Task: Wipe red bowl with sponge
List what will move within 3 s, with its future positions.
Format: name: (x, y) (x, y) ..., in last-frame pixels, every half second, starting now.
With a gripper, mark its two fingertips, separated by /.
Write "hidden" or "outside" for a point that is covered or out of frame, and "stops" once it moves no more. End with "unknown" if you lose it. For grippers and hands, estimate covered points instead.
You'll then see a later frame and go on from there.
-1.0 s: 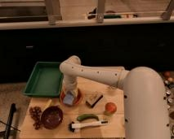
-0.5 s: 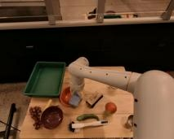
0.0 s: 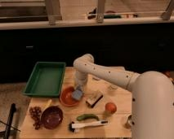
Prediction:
blue sponge: (77, 94) (74, 92) (69, 92) (67, 97) (71, 100) (74, 99) (76, 96)
robot's right gripper: (79, 92)/(78, 91) (75, 89)/(75, 89) (69, 89)/(68, 88) (67, 95)/(66, 95) (71, 99)/(70, 98) (78, 98)/(77, 98) (78, 93)/(77, 93)

